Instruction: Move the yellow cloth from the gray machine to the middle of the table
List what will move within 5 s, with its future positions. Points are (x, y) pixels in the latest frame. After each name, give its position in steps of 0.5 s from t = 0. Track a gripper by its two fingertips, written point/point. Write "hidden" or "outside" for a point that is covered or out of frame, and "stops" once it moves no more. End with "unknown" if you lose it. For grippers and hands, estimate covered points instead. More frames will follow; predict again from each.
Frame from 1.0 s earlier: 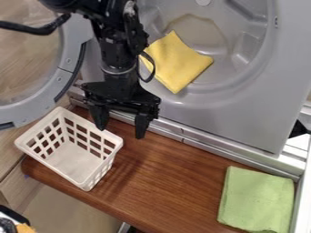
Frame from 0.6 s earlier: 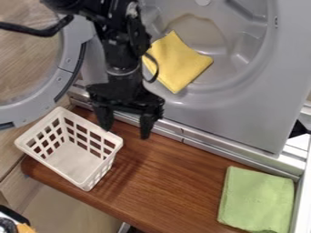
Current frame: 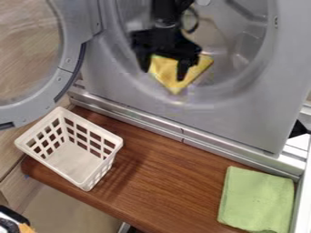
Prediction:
yellow cloth: (175, 61) (175, 62) (172, 64) (169, 67) (166, 70) (167, 86) (173, 114) (176, 156) (170, 179) (169, 187) (170, 187)
black robot gripper: (145, 72)/(180, 81) (160, 53)/(190, 65) (161, 58)/(183, 67) (161, 62)/(176, 70) (161, 67)/(169, 72) (162, 81)/(172, 86) (167, 107)/(179, 111) (173, 149)/(184, 153) (166, 174)/(176, 176) (162, 182)/(180, 186) (159, 174)/(190, 180)

